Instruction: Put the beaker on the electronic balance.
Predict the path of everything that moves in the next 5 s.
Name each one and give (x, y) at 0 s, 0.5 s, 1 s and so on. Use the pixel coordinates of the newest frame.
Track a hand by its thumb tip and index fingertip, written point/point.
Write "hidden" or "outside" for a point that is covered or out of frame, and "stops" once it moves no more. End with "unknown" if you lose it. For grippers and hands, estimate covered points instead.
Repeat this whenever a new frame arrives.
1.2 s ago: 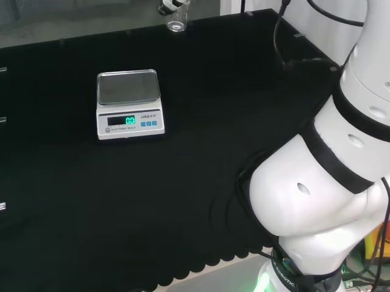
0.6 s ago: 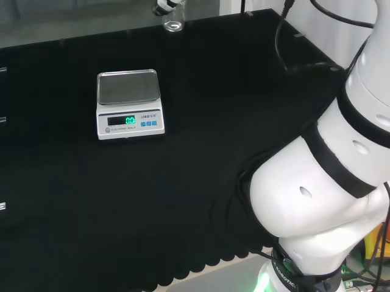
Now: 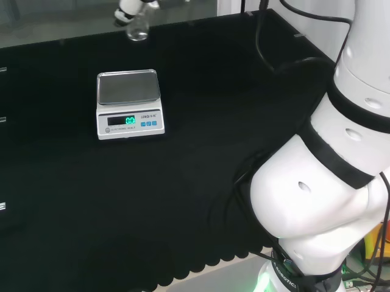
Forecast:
clear glass beaker: (138, 24) (112, 28) (94, 34) (99, 40) (113, 53) (128, 69) (132, 76) (130, 78) (132, 79) stops
white and black robot hand: (119, 22)/(141, 12) (94, 27)/(115, 16) (77, 34)/(96, 23) (82, 40)/(101, 28) (97, 54)/(114, 41) (113, 69)/(129, 56) (118, 76)/(133, 63) (116, 79)/(132, 65) (115, 77)/(132, 62) (113, 74)/(132, 58) (116, 63)/(131, 46)

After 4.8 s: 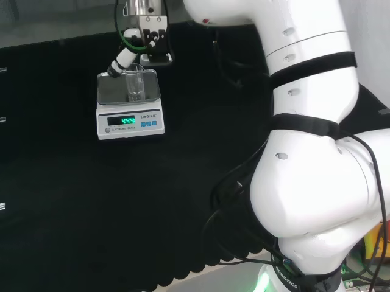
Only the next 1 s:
white and black robot hand: (112, 73)/(132, 56) (122, 47)/(130, 30) (150, 5)/(163, 1)

